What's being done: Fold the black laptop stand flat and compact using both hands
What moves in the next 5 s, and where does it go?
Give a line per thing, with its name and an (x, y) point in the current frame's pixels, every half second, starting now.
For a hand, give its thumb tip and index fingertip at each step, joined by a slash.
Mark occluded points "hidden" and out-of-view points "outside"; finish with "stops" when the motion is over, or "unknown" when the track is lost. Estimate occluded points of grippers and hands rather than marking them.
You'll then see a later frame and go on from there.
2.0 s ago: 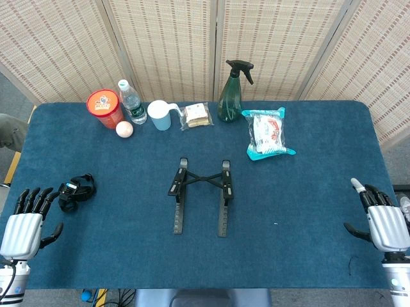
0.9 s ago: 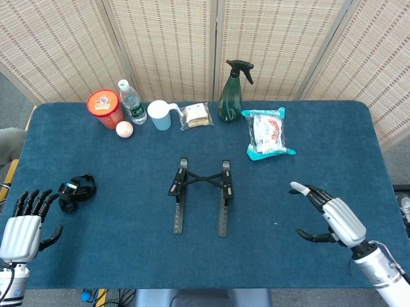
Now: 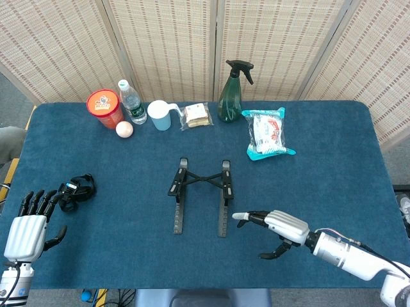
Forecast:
black folding laptop stand: (202, 192) (202, 192) (199, 189) (201, 182) stops
left robot hand: (66, 226)/(63, 195) (64, 228)/(61, 197) (62, 230)/(59, 200) (62, 231)/(59, 201) (62, 232)/(59, 202) (64, 231)/(62, 201) (64, 233)/(61, 203) (65, 232)/(62, 202) (64, 233)/(61, 203) stops
right robot hand: (259, 256)/(233, 216) (237, 241)/(213, 205) (220, 215)/(201, 180) (211, 189)/(197, 150) (212, 185)/(200, 146) (225, 199)/(213, 161) (227, 197)/(219, 162) (227, 195)/(221, 162) (226, 195)/(219, 163) (221, 206)/(208, 168) (201, 216)/(179, 172)

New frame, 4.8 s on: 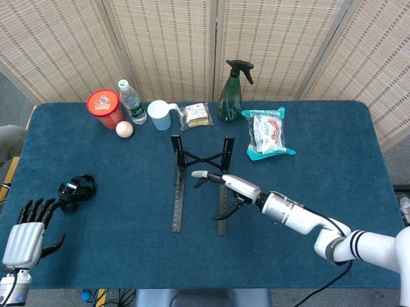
black folding laptop stand: (201, 179) (201, 179) (201, 179) (201, 179) (201, 178) (201, 178) (201, 178) (201, 178) (200, 185) (200, 191) (200, 194)
left robot hand: (64, 233)/(61, 203) (62, 236)/(58, 206) (59, 238)/(56, 207) (57, 239)/(53, 208) (56, 240)/(51, 209) (58, 239)/(54, 208) (63, 235)/(59, 204) (68, 232)/(65, 200) (69, 227)/(66, 195) (81, 214)/(81, 183) (113, 194)/(121, 164)
right robot hand: (213, 218)/(192, 173) (181, 213)/(160, 170) (169, 204)/(153, 164) (161, 195)/(150, 157) (162, 189)/(154, 152) (168, 198)/(150, 152) (209, 171)/(203, 125) (230, 156)/(230, 113) (234, 183)/(224, 140) (246, 213)/(226, 165) (254, 224)/(228, 179)

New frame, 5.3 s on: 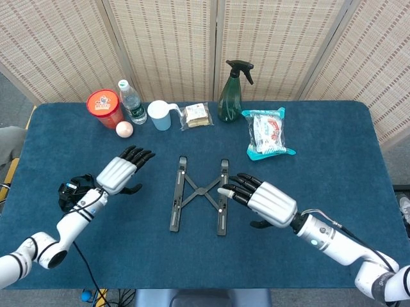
left robot hand: (142, 185)/(155, 154) (164, 184)/(179, 155) (172, 185)/(186, 157) (172, 186)/(184, 157) (174, 186)/(185, 158) (175, 187)/(186, 159) (176, 187)/(188, 159) (177, 186)/(189, 161) (179, 187)/(192, 163) (181, 189)/(194, 166) (177, 188)/(189, 163)
right robot hand: (250, 224)/(218, 190) (244, 224)/(211, 197) (238, 221)/(211, 196) (231, 220)/(205, 198) (225, 219)/(200, 198) (223, 217)/(197, 198) (221, 217)/(194, 198) (218, 216)/(189, 196) (213, 215)/(183, 194) (209, 213)/(177, 191) (209, 213)/(176, 191)

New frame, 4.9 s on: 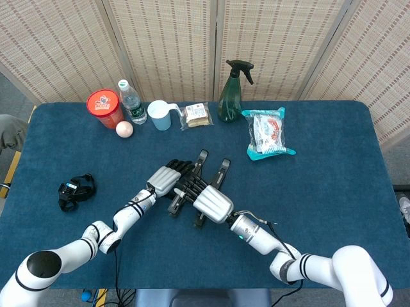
left robot hand: (181, 189)/(194, 166) (161, 181)/(171, 151) (149, 175)/(156, 144) (141, 174)/(146, 143) (140, 174)/(145, 143) (140, 174)/(145, 143) (139, 175)/(145, 143) (141, 175)/(147, 144) (142, 175)/(147, 144) (130, 177)/(133, 144) (113, 180)/(113, 145)
right robot hand: (208, 212)/(175, 190) (216, 220)/(180, 195) (215, 219)/(178, 198) (212, 214)/(175, 197) (210, 212)/(175, 196) (208, 211)/(173, 194) (206, 209)/(172, 193) (203, 207)/(176, 193) (202, 207)/(173, 190) (222, 201)/(190, 173) (249, 191)/(224, 153)

